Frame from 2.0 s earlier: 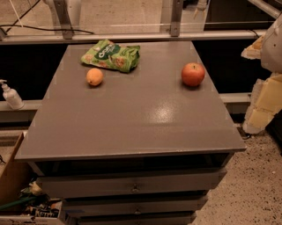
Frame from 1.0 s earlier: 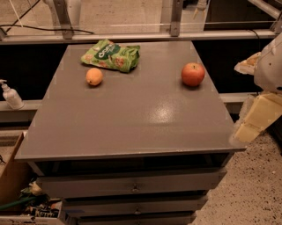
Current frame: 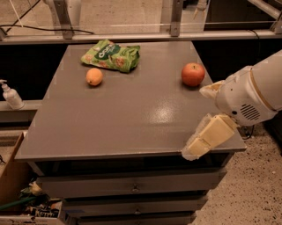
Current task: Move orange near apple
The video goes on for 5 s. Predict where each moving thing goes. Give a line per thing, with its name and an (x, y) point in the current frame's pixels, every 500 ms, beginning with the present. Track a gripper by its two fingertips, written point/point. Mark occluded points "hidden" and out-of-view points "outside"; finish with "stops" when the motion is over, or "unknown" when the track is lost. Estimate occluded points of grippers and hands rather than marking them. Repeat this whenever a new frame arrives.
robot gripper: (187, 156)/(201, 91) (183, 160)/(198, 95) (169, 171)/(191, 109) (145, 171)/(174, 116) (142, 167)/(173, 112) (134, 154)/(162, 101) (120, 147)/(149, 98) (107, 142)/(136, 97) (95, 135)/(125, 92) (90, 131)/(120, 89) (87, 129)/(118, 87)

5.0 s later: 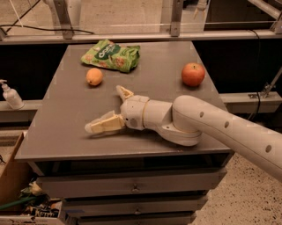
robot gripper: (87, 129)/(118, 87) (92, 127)/(125, 83) (91, 123)/(124, 76) (85, 124)/(119, 77) (81, 122)/(115, 76) (74, 114)/(109, 71) (72, 112)/(107, 70) (72, 110)/(109, 69) (69, 105)/(108, 66) (70, 101)/(108, 65) (72, 96)/(110, 59)

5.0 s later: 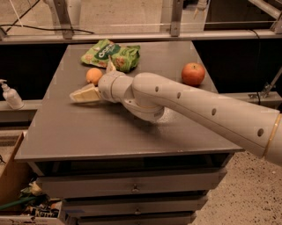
small orange: (94, 77) (94, 77) (94, 76) (99, 76) (108, 77) (128, 83) (149, 91) (155, 90) (173, 86) (187, 83) (197, 84)
robot gripper: (72, 96)/(110, 59) (75, 92)/(109, 63) (83, 82)/(99, 69) (88, 81)/(104, 68) (97, 82)/(114, 69) (116, 88)/(134, 75) (137, 95)/(155, 82) (143, 94)/(161, 82) (160, 90)/(179, 77) (174, 87)/(195, 75) (183, 87)/(205, 76)

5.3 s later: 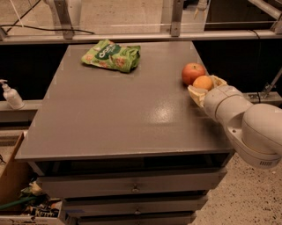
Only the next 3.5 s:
small orange: (203, 85) (193, 84) (193, 85) (192, 84) (191, 84) (194, 89) (196, 92) (195, 91)
robot gripper: (189, 88)/(211, 76) (179, 87)/(200, 77) (180, 88)/(200, 77) (179, 88)/(200, 77) (178, 87)/(199, 76) (171, 93)/(208, 73) (167, 98)/(221, 69) (171, 98)/(225, 69)

